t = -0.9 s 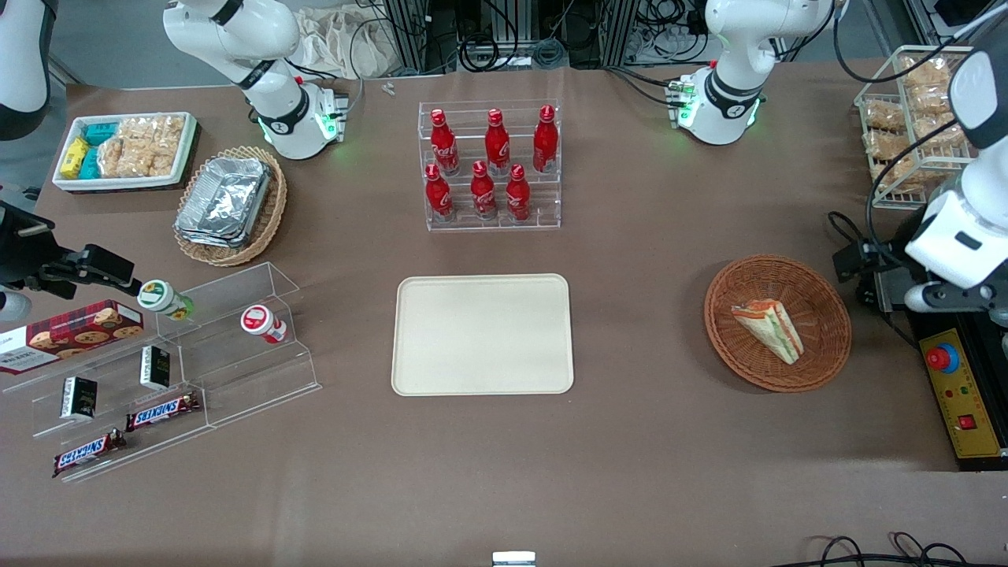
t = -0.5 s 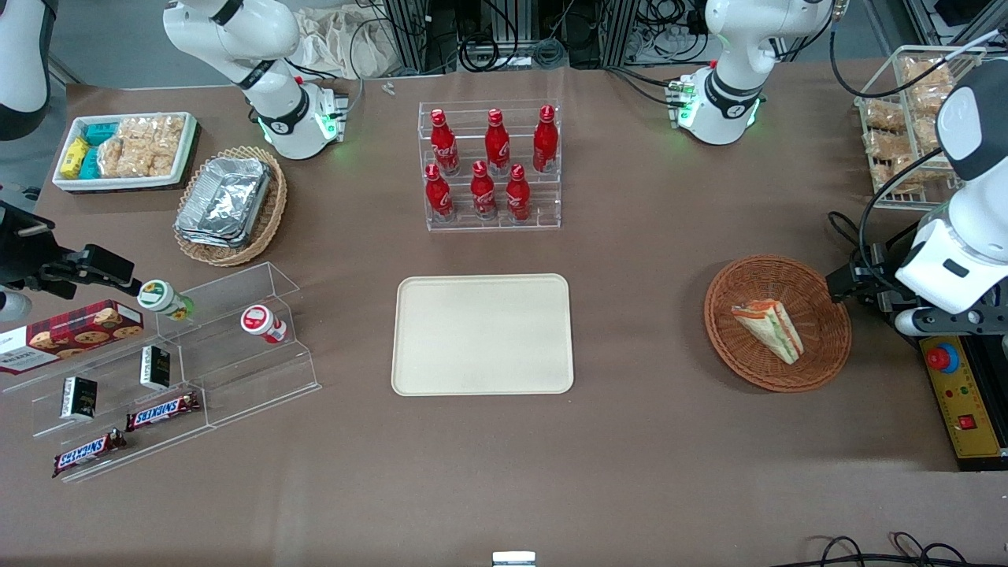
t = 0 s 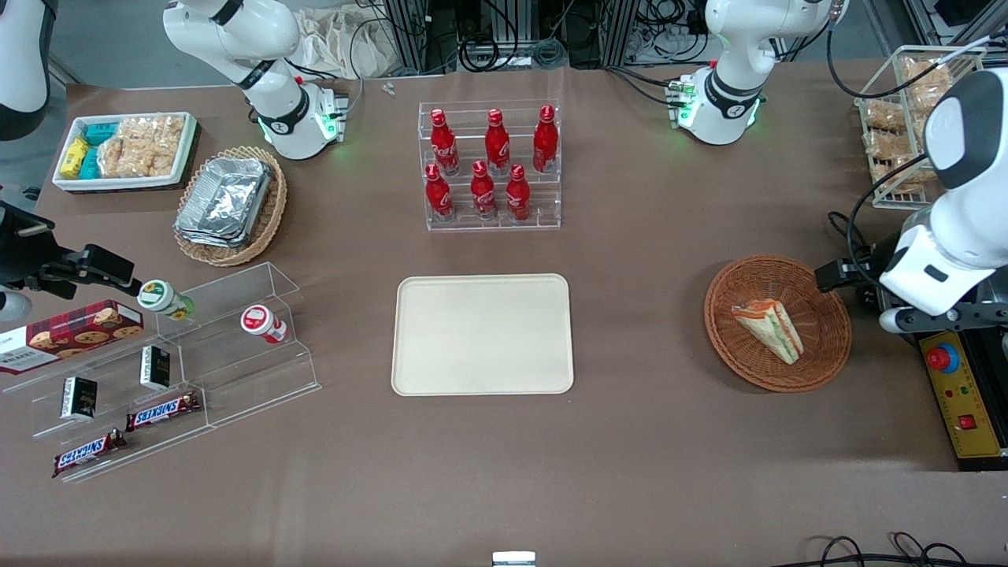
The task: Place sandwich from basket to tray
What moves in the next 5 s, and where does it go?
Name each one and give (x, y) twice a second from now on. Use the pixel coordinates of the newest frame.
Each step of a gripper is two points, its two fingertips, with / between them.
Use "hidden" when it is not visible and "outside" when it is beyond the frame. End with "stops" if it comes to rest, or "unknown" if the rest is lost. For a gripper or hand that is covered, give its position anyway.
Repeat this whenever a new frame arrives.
wrapped triangular sandwich: (770, 329) (770, 329) (770, 329) (770, 329) (770, 329) (781, 315) (804, 298) (720, 285) (635, 301) (566, 318) (550, 325)
gripper: (822, 289)/(881, 283) (797, 308)/(841, 282) (771, 316)/(805, 287) (761, 331)/(792, 303) (762, 335)/(788, 310) (774, 317)/(780, 310) (812, 295)/(818, 288) (718, 279)/(726, 275) (622, 279)/(630, 278) (557, 303)/(564, 303) (542, 313)/(554, 314)

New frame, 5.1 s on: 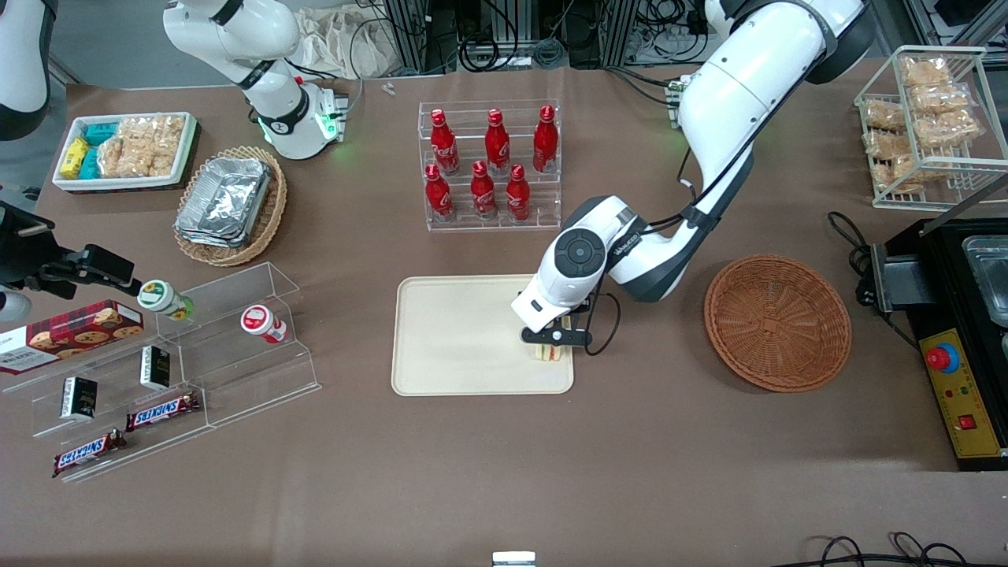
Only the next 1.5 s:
gripper: (539, 314)/(555, 315) (558, 312)/(605, 311) (682, 270)/(741, 264) (746, 259)/(809, 247)

